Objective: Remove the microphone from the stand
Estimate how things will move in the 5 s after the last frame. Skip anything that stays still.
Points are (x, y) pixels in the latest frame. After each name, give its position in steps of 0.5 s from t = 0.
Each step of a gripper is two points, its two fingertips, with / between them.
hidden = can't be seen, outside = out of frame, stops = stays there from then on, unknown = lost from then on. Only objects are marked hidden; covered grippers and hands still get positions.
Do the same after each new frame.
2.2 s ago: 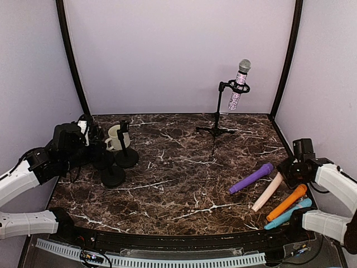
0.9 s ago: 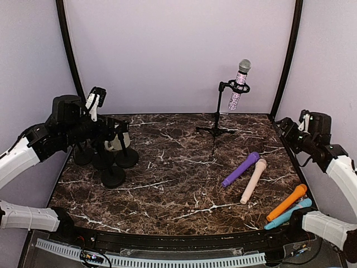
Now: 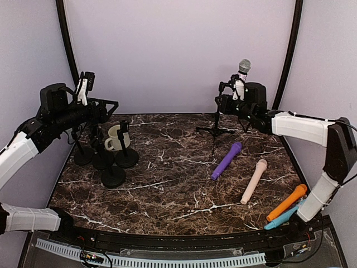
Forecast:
glittery microphone: (240, 84) (239, 83) (237, 84) (235, 86) (220, 93) (222, 101) (226, 108) stops
black tripod microphone stand: (222, 111) (221, 111) (219, 111) (216, 113) (201, 124) (202, 135) (205, 141) stops
purple microphone: (227, 160) (225, 159) (228, 161) (235, 164) (230, 162) (226, 160) (230, 162) stops
left gripper: (118, 104)/(108, 103) (112, 105)/(103, 104) (109, 108)/(101, 107) (106, 112)/(99, 111) (112, 117)/(102, 116) (127, 123)/(116, 120) (141, 125)/(129, 118) (158, 134)/(146, 124) (178, 150)/(168, 139) (188, 153)/(182, 144) (197, 157)/(195, 149)
right gripper: (215, 100)/(220, 98) (216, 100)/(220, 99) (214, 101)/(218, 99) (210, 103)/(215, 101) (194, 117)/(199, 115) (194, 128)/(199, 127) (196, 132)/(203, 130) (202, 130)/(211, 128) (219, 135)/(234, 134) (235, 136)/(247, 136) (249, 138)/(261, 139)

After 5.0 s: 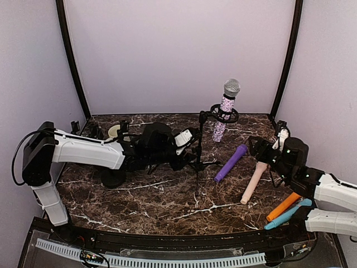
left gripper: (197, 157)/(195, 149) (198, 156)/(196, 149) (199, 154)/(197, 148) (199, 154)/(197, 148) (199, 154)/(197, 148) (199, 153)/(197, 148) (196, 153)/(195, 150) (195, 154)/(194, 150) (194, 153)/(194, 150) (193, 151)/(193, 148) (193, 155)/(188, 145)
right gripper: (249, 138)/(261, 139) (251, 137)/(262, 138) (252, 137)/(263, 138) (254, 137)/(265, 137) (254, 137)/(265, 137) (255, 137)/(266, 138) (255, 138)/(267, 138) (255, 139)/(267, 139) (256, 140)/(267, 139) stops

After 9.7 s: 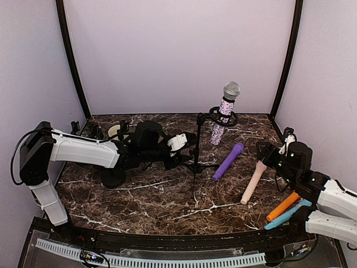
left gripper: (193, 157)/(191, 150) (194, 156)/(192, 150) (195, 155)/(194, 151) (195, 155)/(194, 152) (195, 156)/(194, 152) (194, 156)/(193, 152) (191, 148)/(187, 140) (193, 154)/(188, 143) (195, 160)/(192, 151) (196, 159)/(195, 153) (197, 159)/(196, 154)

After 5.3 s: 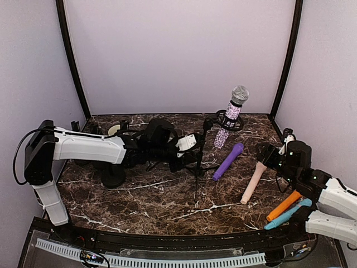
glittery microphone: (231, 116) (225, 115) stops
left gripper: (198, 159)/(196, 155) (195, 162)/(194, 158) (195, 164)/(193, 159) (194, 163)/(189, 149) (195, 162)/(193, 154) (196, 164)/(195, 157) (196, 163)/(195, 158) (194, 162)/(193, 157) (192, 160)/(190, 156) (192, 154)/(185, 143) (195, 106)/(185, 97)

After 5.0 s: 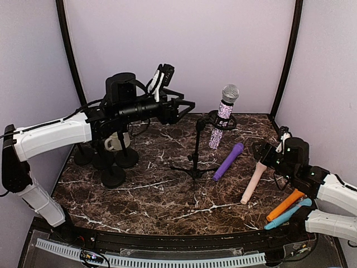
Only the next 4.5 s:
glittery microphone: (223, 115) (223, 116) (217, 144) (216, 145) (216, 145) (216, 145) (216, 145) (216, 144) stops
black tripod microphone stand: (203, 147) (203, 148) (201, 160) stops
left gripper: (195, 105)/(184, 96) (204, 121)/(193, 110) (202, 125)/(190, 114) (199, 140)/(189, 128) (203, 157)/(194, 146) (204, 159)/(196, 148) (204, 155)/(198, 146) (204, 153)/(199, 147) stops
right gripper: (252, 145)/(263, 142) (252, 145)/(263, 142) (249, 146)/(261, 143) (230, 125)/(243, 123) (214, 125)/(225, 121) (211, 127)/(223, 122) (212, 127)/(222, 122) (212, 126)/(222, 121) (210, 126)/(219, 121) (209, 122)/(218, 117)

